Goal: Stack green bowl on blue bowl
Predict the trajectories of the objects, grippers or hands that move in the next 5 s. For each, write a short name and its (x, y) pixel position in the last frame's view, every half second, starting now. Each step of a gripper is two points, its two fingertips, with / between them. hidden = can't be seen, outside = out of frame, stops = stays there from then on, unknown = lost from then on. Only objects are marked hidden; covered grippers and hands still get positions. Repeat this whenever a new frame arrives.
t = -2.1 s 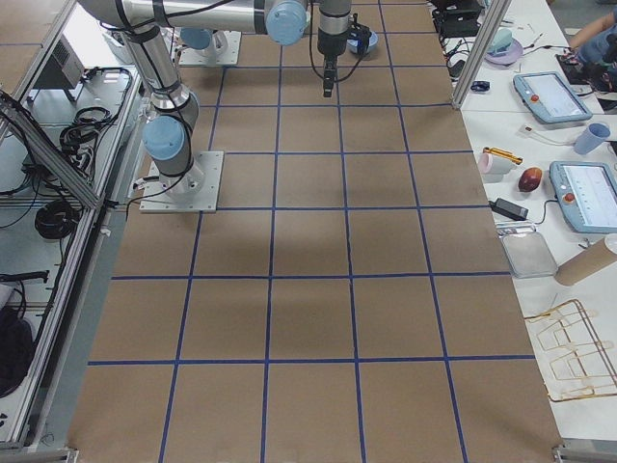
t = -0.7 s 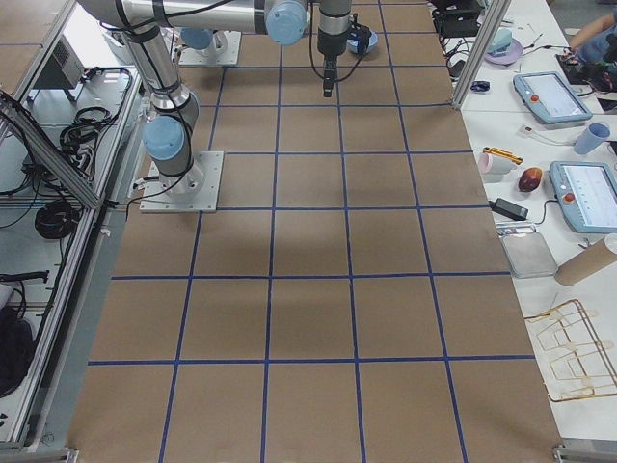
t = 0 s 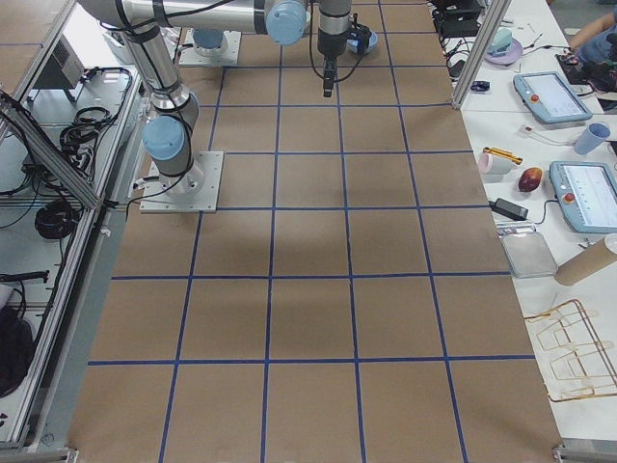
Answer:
robot's left gripper: outside outside outside (293, 2)/(293, 9) (291, 11)/(291, 17) (289, 16)/(288, 22) (287, 18)/(287, 24) stops

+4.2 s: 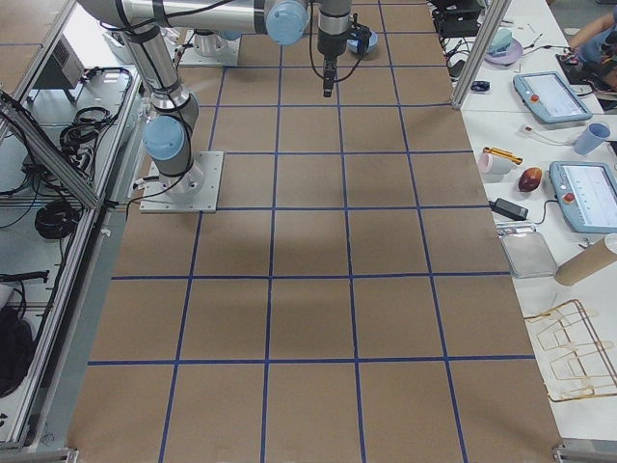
green bowl: hidden hidden hidden hidden hidden hidden hidden (363, 2) (365, 7) (366, 12) (367, 17)
robot's left gripper: (287, 25)/(287, 26) (287, 24)/(287, 25) (287, 22)/(287, 23) (289, 19)/(289, 20) (296, 3)/(296, 3) outside outside (347, 7)/(348, 7) (353, 14)/(353, 14) (353, 19)/(354, 19) (352, 22)/(353, 22)

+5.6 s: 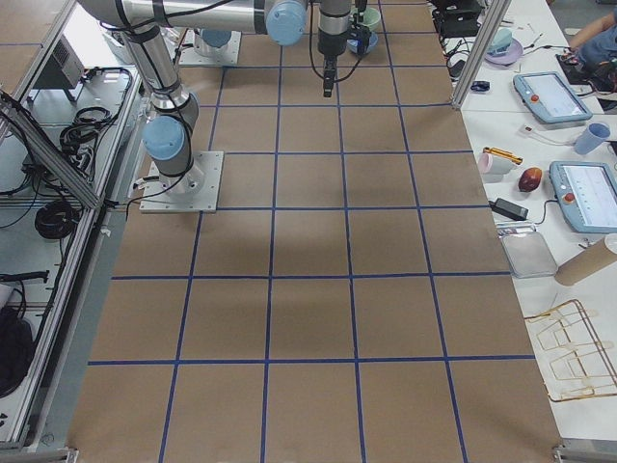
green bowl: (366, 18) (366, 21) (364, 28) stops
robot's left gripper: (352, 24)/(352, 24) (352, 25)/(352, 25) (352, 25)/(354, 26) (353, 21)/(356, 22) (352, 9)/(356, 13) outside/(351, 5) outside outside outside stops

